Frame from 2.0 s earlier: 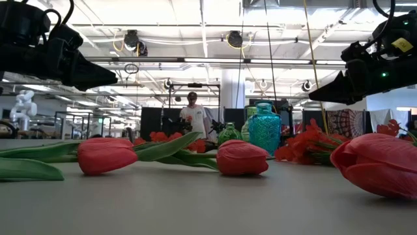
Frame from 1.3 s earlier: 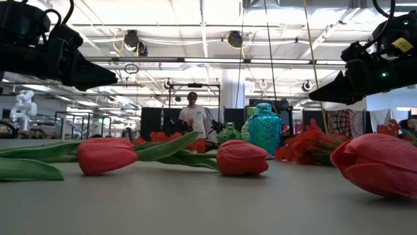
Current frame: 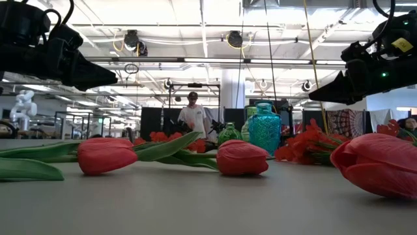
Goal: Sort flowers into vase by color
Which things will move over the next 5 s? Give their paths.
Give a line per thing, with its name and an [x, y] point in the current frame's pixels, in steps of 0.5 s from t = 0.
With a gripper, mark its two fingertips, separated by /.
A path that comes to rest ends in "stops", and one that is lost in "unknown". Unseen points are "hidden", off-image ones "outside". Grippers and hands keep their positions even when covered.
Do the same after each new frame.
robot's right gripper: [309, 97]/[310, 98] [309, 97]/[310, 98] [308, 90]/[309, 94] [309, 49]/[310, 58] [311, 50]/[316, 60] [326, 64]/[334, 74] [371, 90]/[385, 97] outside outside outside outside

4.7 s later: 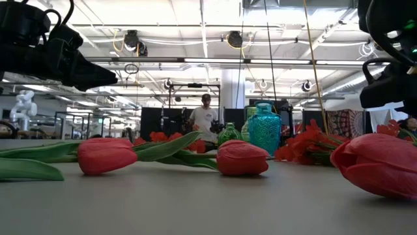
red small-blossom flower bunch: [400, 137] [400, 137] [400, 137] [396, 136] [389, 135] [377, 124] [357, 96] [334, 60] [306, 37] [277, 32] [266, 36]
red tulip: [381, 166] [381, 166] [381, 166] [381, 166] [381, 166] [383, 166] [391, 168] [398, 168] stops
robot's right gripper: outside outside outside outside outside outside [394, 112]/[394, 112] [341, 81]/[342, 81] [308, 60]/[309, 61] [276, 48]/[277, 48] [266, 53]/[266, 53]

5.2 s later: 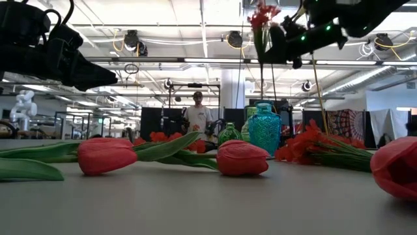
red small-blossom flower bunch: [262, 38] [252, 52] [248, 63] [247, 70] [246, 77] stops
robot's right gripper: [259, 61]/[259, 61] [250, 73]/[250, 73] [247, 75]/[251, 78] [256, 72]/[261, 76] [287, 63]/[292, 72] [292, 63]/[296, 73] [304, 84]/[311, 95] [329, 111]/[341, 123] [346, 132]/[363, 145] [359, 128]/[378, 139] [368, 134]/[388, 143]

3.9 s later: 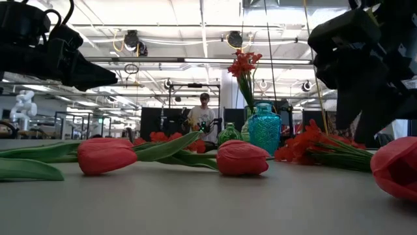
red small-blossom flower bunch: [327, 149] [328, 150] [330, 150] [331, 151] [330, 148] [316, 134] [297, 101] [277, 69] [268, 47] [274, 32] [302, 32]
red tulip: [398, 168] [399, 169] [399, 169] [399, 169] [400, 169] [397, 171] [386, 161] [382, 163] [381, 169] stops
robot's right gripper: [343, 128]/[358, 140] [353, 125]/[371, 139] [368, 134]/[388, 142] [385, 170]/[406, 177] [391, 172]/[403, 176] [382, 166]/[382, 166] [339, 113]/[339, 113] [302, 90]/[302, 90] [269, 66]/[269, 66] [274, 38]/[275, 38] [298, 22]/[299, 22]

